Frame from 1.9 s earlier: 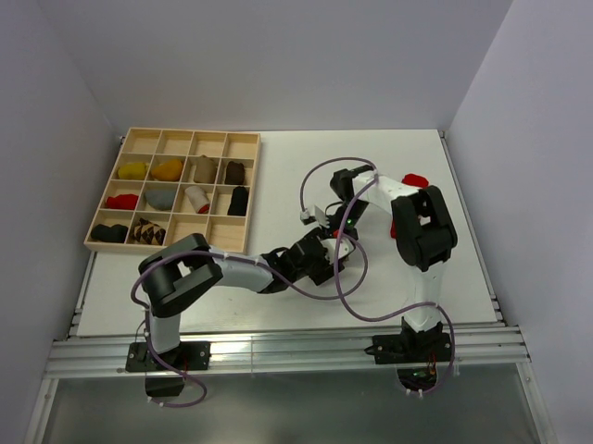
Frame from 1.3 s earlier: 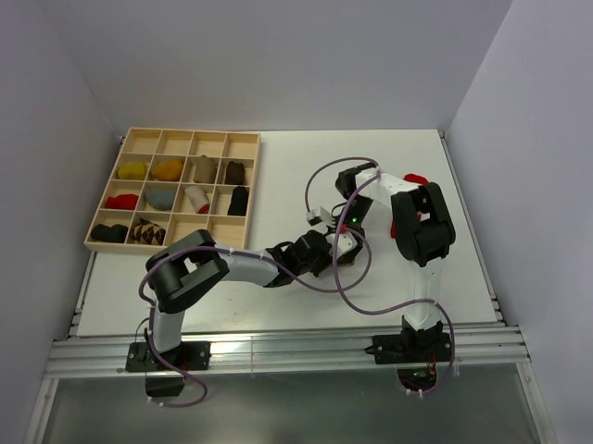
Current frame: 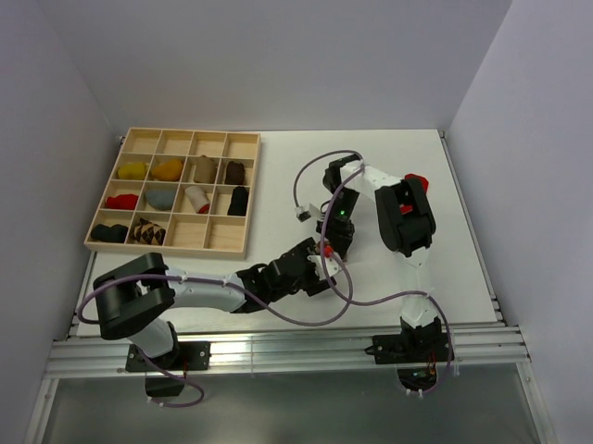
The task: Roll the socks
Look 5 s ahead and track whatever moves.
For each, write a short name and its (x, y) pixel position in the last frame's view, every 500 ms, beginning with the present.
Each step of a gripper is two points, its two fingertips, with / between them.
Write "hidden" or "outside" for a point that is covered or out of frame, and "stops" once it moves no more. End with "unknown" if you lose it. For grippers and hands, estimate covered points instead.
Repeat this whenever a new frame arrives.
brown argyle sock: (335, 250) (335, 250) (335, 250) hidden hidden hidden hidden hidden (185, 205) (175, 219) (186, 224)
robot's left gripper: (316, 248)/(329, 272) (325, 244)/(332, 269) (327, 241)/(331, 266) (329, 243)/(331, 256) (330, 247)/(332, 253) (331, 245)/(334, 252) (324, 245)/(327, 251) (307, 220)/(313, 225) (222, 196)/(230, 196) (170, 229)/(176, 227) (183, 234)/(189, 233)
robot's right gripper: (340, 258)/(339, 254) (338, 258)/(338, 254) (338, 258)/(338, 254) (341, 256)/(341, 253) (342, 256)/(342, 251) (344, 246)/(345, 239) (370, 218)/(376, 211) (373, 211)/(380, 203) (376, 207)/(384, 200) (375, 208)/(383, 201) (375, 215)/(382, 208)

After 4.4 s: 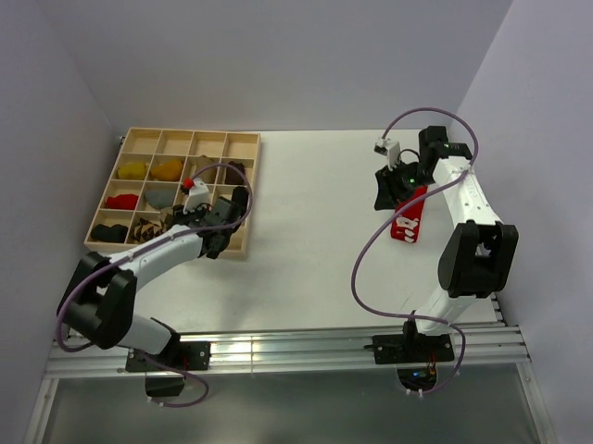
brown argyle sock: (173, 218) (185, 223) (190, 231) (193, 235) (196, 231) (199, 227) stops
robot's left gripper: (171, 227)/(178, 225) (181, 233)/(188, 233) (188, 232)/(195, 232) (191, 234)/(197, 232) (196, 228)/(202, 225) (196, 231)/(210, 225) (192, 233)/(209, 226) (186, 227)/(208, 218) (173, 208)/(198, 198) (192, 176)/(222, 166) (194, 159)/(224, 150)
robot's right gripper: (375, 208)/(383, 201) (375, 214)/(382, 207) (376, 218)/(384, 211) (378, 219)/(385, 212) (379, 222)/(386, 216) (379, 223)/(386, 216) (379, 223)/(386, 216) (380, 223)/(388, 216) (382, 222)/(390, 215) (407, 205)/(418, 202) (408, 213)/(419, 209)

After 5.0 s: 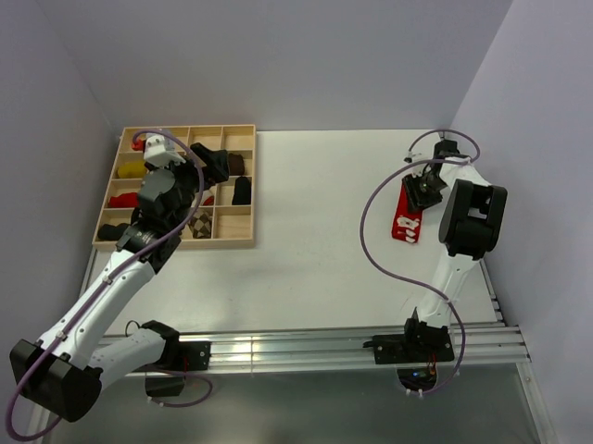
red sock with white pattern: (410, 209) (380, 211) (344, 212) (336, 212) (336, 212) (336, 212) (336, 212) (335, 210) (334, 211) (338, 223) (341, 226)
robot's left gripper: (194, 160)/(224, 150) (206, 163)/(236, 157) (215, 167)/(244, 164) (216, 175)/(246, 170) (212, 177)/(242, 171) (213, 178)/(244, 172) (218, 180)/(248, 175) (230, 182)/(257, 180) (262, 204)/(282, 209) (302, 229)/(322, 246) (317, 233)/(336, 252)
robot's right gripper: (408, 213)/(419, 209) (378, 215)/(388, 209) (337, 214)/(346, 210) (349, 210)/(357, 202) (357, 241)/(360, 227) (346, 253)/(346, 232) (342, 252)/(342, 235) (339, 240)/(339, 237) (338, 241)/(338, 238) (339, 252)/(339, 251) (343, 255)/(344, 255)

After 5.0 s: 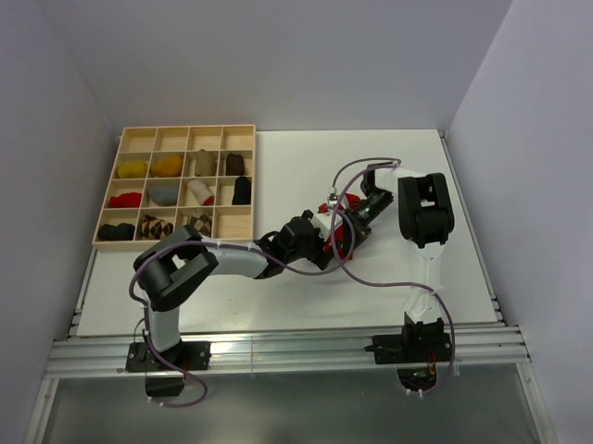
red sock with white pattern: (341, 227) (342, 227) (339, 221) (337, 217) (337, 217) (335, 220) (333, 224) (330, 228) (331, 237) (334, 244) (334, 244)
robot's left gripper: (318, 233)/(336, 252) (319, 233)/(333, 245) (321, 232)/(335, 242) (321, 232)/(330, 238) (322, 237)/(328, 241) (323, 241)/(329, 245) (324, 245)/(329, 248) (318, 246)/(326, 249) (287, 249)/(304, 252) (317, 252)/(334, 271) (322, 261)/(336, 282)
robot's right gripper: (344, 255)/(344, 255) (343, 256)/(346, 256) (343, 244)/(350, 241) (367, 229)/(375, 223) (359, 247)/(363, 234) (344, 258)/(344, 243) (340, 256)/(340, 246) (335, 254)/(335, 252) (336, 270)/(336, 269) stops

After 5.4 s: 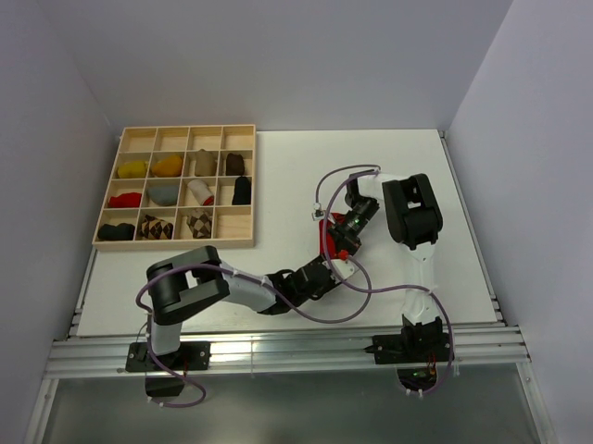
red sock with white pattern: (334, 243) (337, 242) (340, 241) (341, 243) (338, 253) (338, 253) (338, 253) (334, 252) (336, 249) (337, 253) (341, 256)
robot's left gripper: (327, 263)/(334, 274) (333, 269)/(333, 269) (331, 264)/(331, 264) (337, 268)/(337, 268) (333, 278)/(333, 278) (333, 278)/(333, 278) (333, 278)/(333, 278) (324, 276)/(331, 272) (301, 254)/(311, 252) (317, 250)/(332, 262) (328, 264)/(340, 282)
robot's right gripper: (338, 269)/(338, 268) (341, 268)/(341, 268) (350, 243)/(352, 239) (358, 254)/(360, 244) (350, 273)/(350, 255) (346, 282)/(343, 265) (345, 284)/(342, 272) (339, 275)/(339, 272) (343, 269)/(343, 267) stops

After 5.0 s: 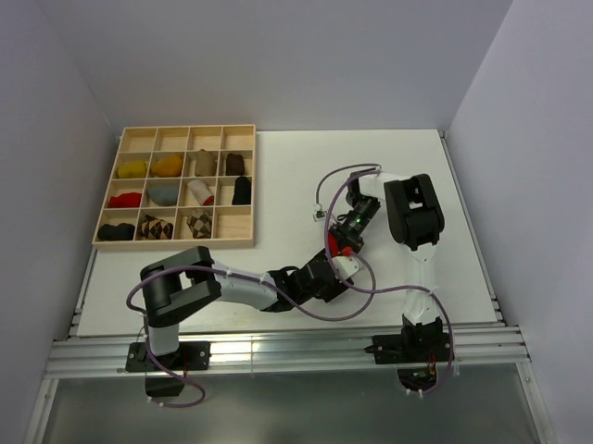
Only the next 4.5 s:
red sock with white pattern: (341, 256) (345, 258) (349, 255) (346, 252) (335, 260) (332, 261) (334, 260) (329, 257) (324, 253) (326, 253)
robot's left gripper: (328, 264)/(340, 282) (334, 266)/(338, 276) (344, 271)/(344, 271) (336, 277)/(336, 277) (330, 283)/(330, 283) (333, 275)/(333, 275) (333, 271)/(333, 271) (331, 270)/(333, 270) (317, 263)/(322, 260) (297, 242)/(305, 239)
robot's right gripper: (342, 269)/(342, 269) (344, 270)/(344, 270) (349, 263)/(350, 262) (365, 221)/(367, 219) (372, 232)/(374, 227) (359, 276)/(358, 260) (347, 279)/(343, 259) (343, 273)/(340, 258) (336, 263)/(335, 260) (340, 262)/(340, 260)

